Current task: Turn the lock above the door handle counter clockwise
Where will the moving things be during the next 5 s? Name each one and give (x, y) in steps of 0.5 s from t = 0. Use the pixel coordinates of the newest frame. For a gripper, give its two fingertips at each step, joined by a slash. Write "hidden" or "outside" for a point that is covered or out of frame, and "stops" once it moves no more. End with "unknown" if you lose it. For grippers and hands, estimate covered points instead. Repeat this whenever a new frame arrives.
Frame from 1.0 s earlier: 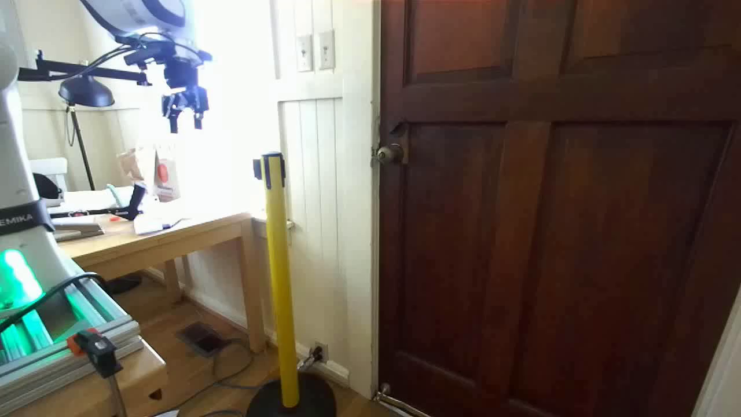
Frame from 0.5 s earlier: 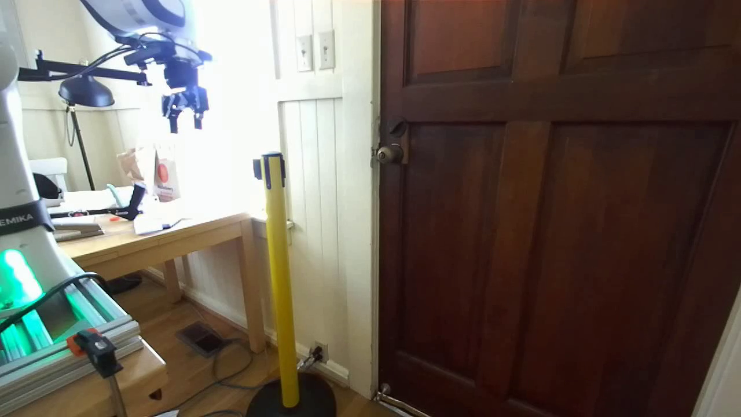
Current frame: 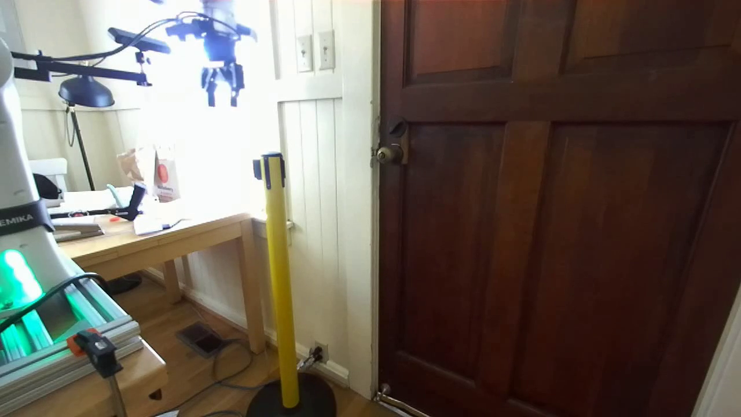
gripper: (233, 108)/(213, 109) (283, 87)/(260, 75) (314, 100)/(292, 83) (327, 103)/(306, 87) (365, 122)/(348, 103) (377, 130)/(362, 111) (392, 129)/(375, 110) (402, 133)/(385, 114) (405, 128)/(395, 119) stops

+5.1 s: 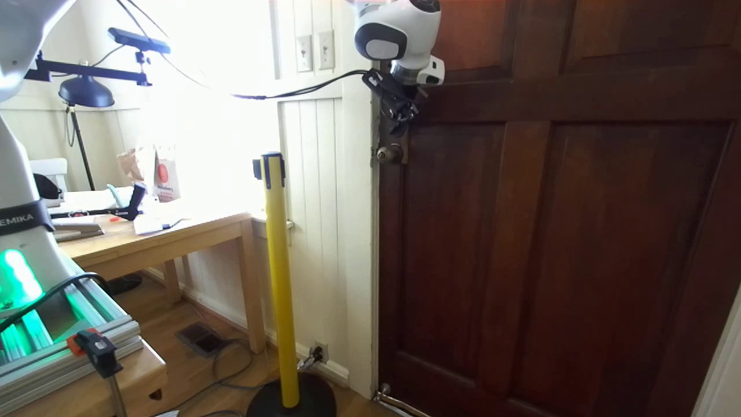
gripper: (400, 127)/(395, 122) (396, 131)/(393, 128) (397, 130)/(392, 126) (399, 128)/(396, 125) (399, 126)/(397, 125) (396, 123)/(393, 123) (393, 123)/(390, 124) (391, 123)/(389, 125) (390, 124)/(388, 125) (389, 125)/(387, 127) (387, 125)/(381, 130)

